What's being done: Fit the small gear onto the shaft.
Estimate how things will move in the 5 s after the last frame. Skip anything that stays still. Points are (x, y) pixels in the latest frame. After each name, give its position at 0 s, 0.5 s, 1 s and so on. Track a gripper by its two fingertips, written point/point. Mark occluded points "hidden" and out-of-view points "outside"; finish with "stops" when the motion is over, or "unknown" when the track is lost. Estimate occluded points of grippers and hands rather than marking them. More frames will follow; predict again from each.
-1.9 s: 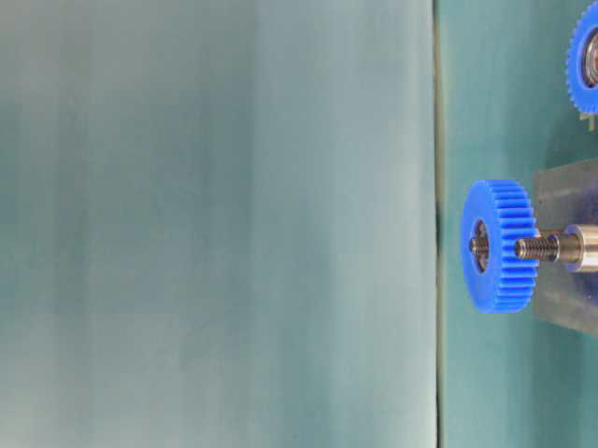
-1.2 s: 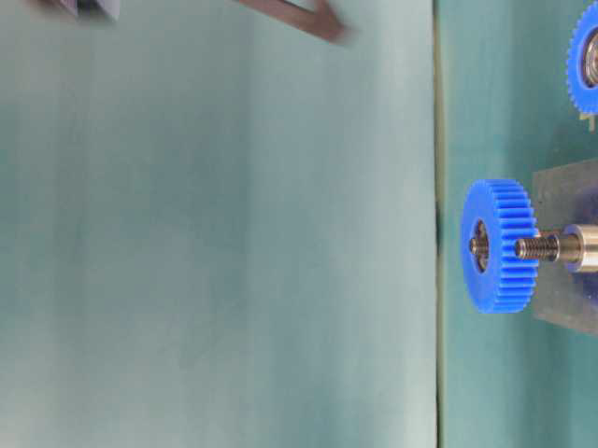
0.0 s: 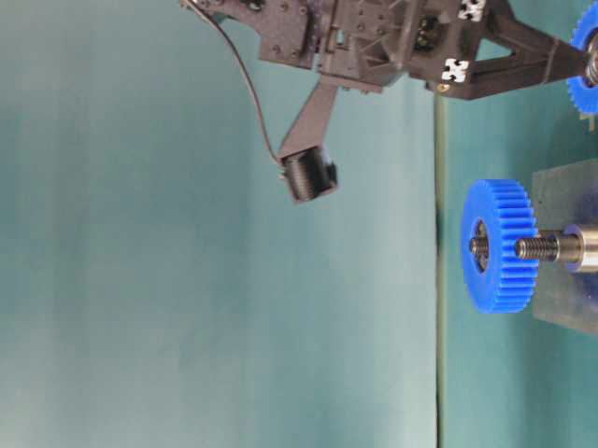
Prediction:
small blue gear: (591, 58) (590, 57) (575, 72) (506, 146) (462, 211) (505, 243) (518, 248) (525, 249) (535, 248) (549, 248) (549, 248)
black robot gripper: (588, 63)/(578, 60) (596, 56)/(594, 53) (579, 72)/(575, 68) (497, 144)/(492, 139) (443, 208)/(437, 201) (486, 240)/(477, 234) (502, 245)/(490, 236) (510, 246)/(496, 234) (518, 245)/(499, 228) (513, 230)/(493, 210) (479, 167)/(476, 143)

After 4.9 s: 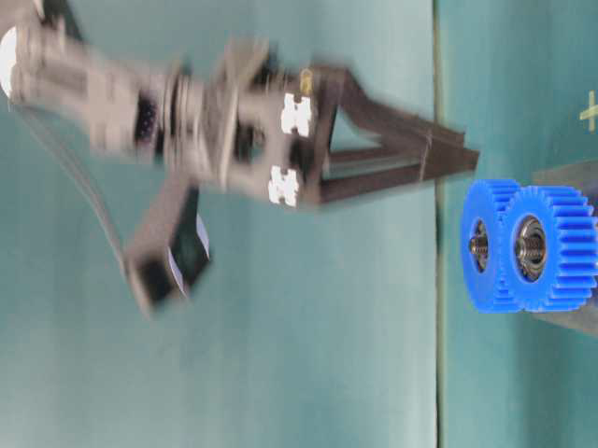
black robot gripper: (477, 161)/(464, 139) (485, 186)/(511, 155) (503, 215)/(558, 176) (549, 252)/(596, 213) (563, 265)/(596, 236) (564, 231)/(596, 201) (555, 168)/(584, 149) (544, 195)/(555, 187) (591, 187)/(596, 180) (572, 177)/(581, 169) (517, 122)/(530, 111)

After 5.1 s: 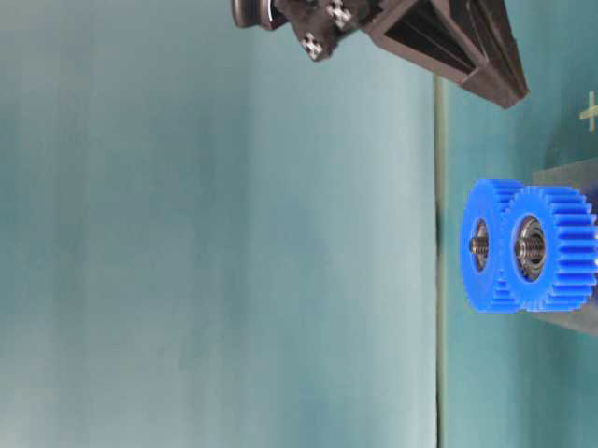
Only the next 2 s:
black robot gripper: (510, 106)/(524, 94) (516, 213)/(534, 198) (533, 146)/(550, 132) (516, 91)/(533, 76) (510, 64)/(526, 47)

